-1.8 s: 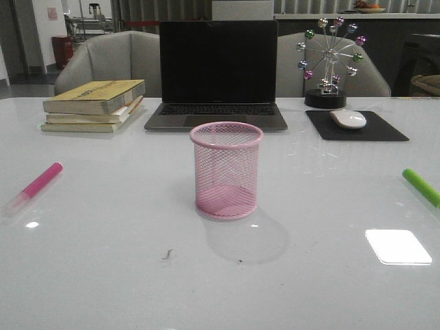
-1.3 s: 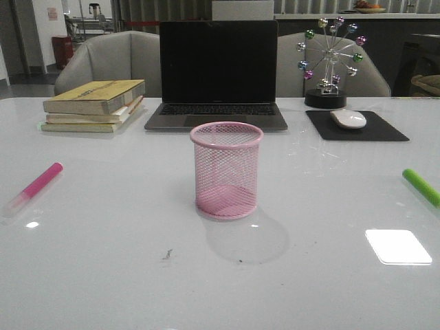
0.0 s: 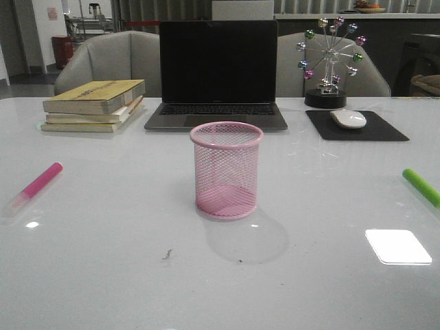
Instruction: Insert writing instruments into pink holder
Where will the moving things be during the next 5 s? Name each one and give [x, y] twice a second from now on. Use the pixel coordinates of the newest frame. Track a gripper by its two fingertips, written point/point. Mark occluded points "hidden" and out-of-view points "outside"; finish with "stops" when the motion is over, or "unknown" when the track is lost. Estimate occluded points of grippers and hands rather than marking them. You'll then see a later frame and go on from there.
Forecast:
green marker pen: [426, 191] [426, 191] [426, 191] [426, 191] [426, 191] [427, 190] [389, 160] [276, 79] [232, 121] [224, 156] [225, 156]
right gripper: outside outside outside [419, 159]/[439, 158] [409, 171]/[439, 171] [402, 177]/[430, 178] [365, 140]/[385, 140] [260, 36]/[277, 33] [200, 64]/[223, 56] [205, 70]/[239, 62] [302, 106]/[344, 95]

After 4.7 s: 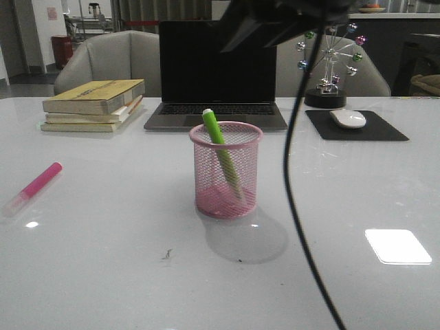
pink marker pen: [34, 188] [34, 188] [34, 188] [34, 188] [34, 188] [34, 188] [31, 190] [15, 186] [61, 116] [152, 76] [207, 83]
left gripper: outside outside outside outside [14, 147]/[61, 153] [19, 165]/[64, 169] [26, 178]/[59, 179] [26, 172]/[48, 174] [75, 90]/[93, 95] [162, 44]/[178, 53] [216, 35]/[233, 49]
right gripper: [224, 50]/[265, 45] [364, 151]/[406, 135] [437, 131]/[439, 120] outside outside outside outside outside outside outside outside

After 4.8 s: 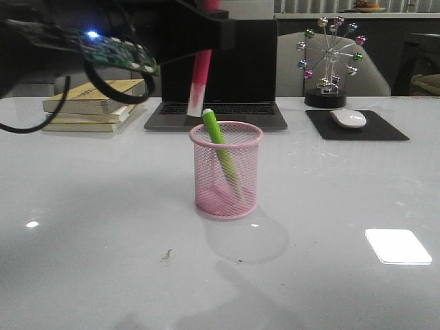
green marker pen: [225, 156] [231, 155] [235, 153] [232, 153] stops
pink marker pen: [203, 58] [210, 112] [221, 155] [238, 159] stops
left gripper: [212, 24]/[227, 36] [221, 48]/[239, 65] [202, 52]/[224, 71] [110, 0]/[136, 11] outside outside outside outside outside outside outside

